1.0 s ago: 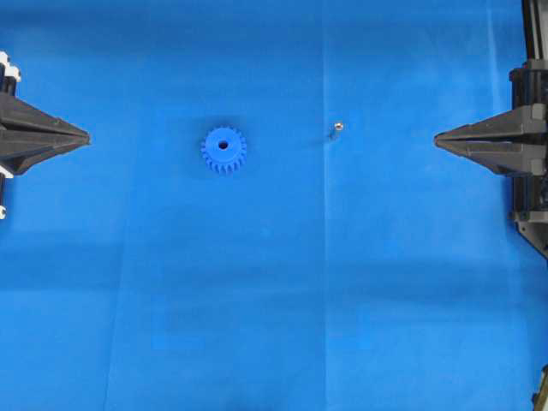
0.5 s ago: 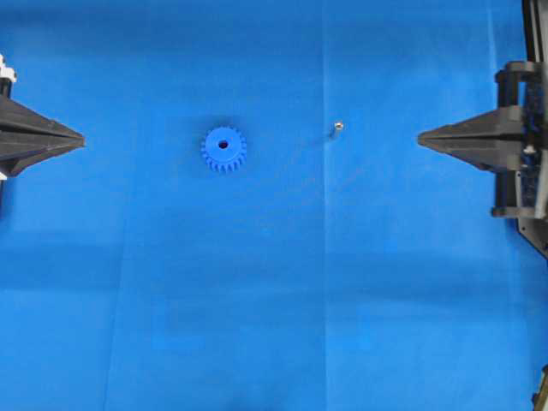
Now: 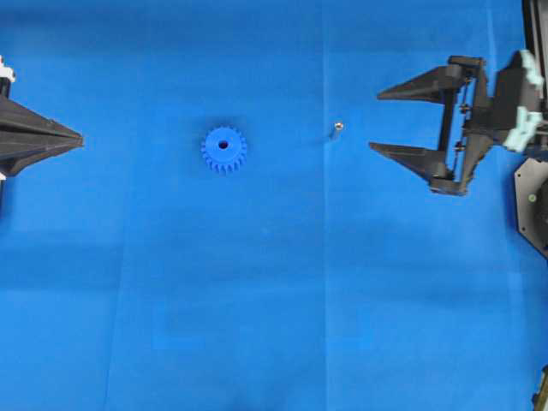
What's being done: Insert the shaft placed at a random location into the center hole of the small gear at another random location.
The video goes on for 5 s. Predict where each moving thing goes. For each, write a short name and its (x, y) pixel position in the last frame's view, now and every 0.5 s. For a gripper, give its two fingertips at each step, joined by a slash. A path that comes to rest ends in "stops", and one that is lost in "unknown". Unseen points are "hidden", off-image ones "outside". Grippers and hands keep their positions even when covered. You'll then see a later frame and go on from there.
small metal shaft: (337, 130) (337, 130) (337, 129) (337, 128) (337, 120) (331, 117) (251, 127) (212, 129) (216, 135) (212, 136) (216, 130)
robot's right gripper: (367, 135)/(377, 81) (335, 134)/(349, 93) (326, 134)/(339, 99) (332, 119)/(333, 115) (331, 108)/(333, 104) (323, 107)/(325, 102) (237, 116)/(238, 111) (200, 117)/(201, 112) (204, 124)/(205, 120) (204, 126)/(206, 121) (205, 115)/(207, 110)

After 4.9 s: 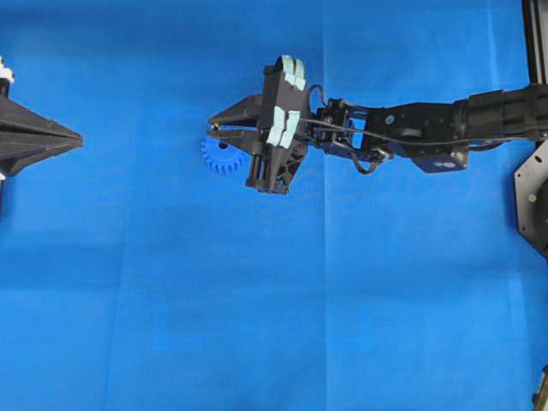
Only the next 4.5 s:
small metal shaft: (216, 129) (216, 134) (216, 136) (219, 132) (221, 134) (224, 140) (225, 145) stops
robot's right gripper: (204, 117)/(206, 112) (204, 120)/(205, 115) (207, 126)/(208, 121) (206, 118)/(207, 113) (209, 126)/(210, 121) (211, 132)/(213, 127) (214, 137)/(216, 133) (213, 146)/(218, 130) (205, 146)/(217, 100) (208, 132)/(219, 81)

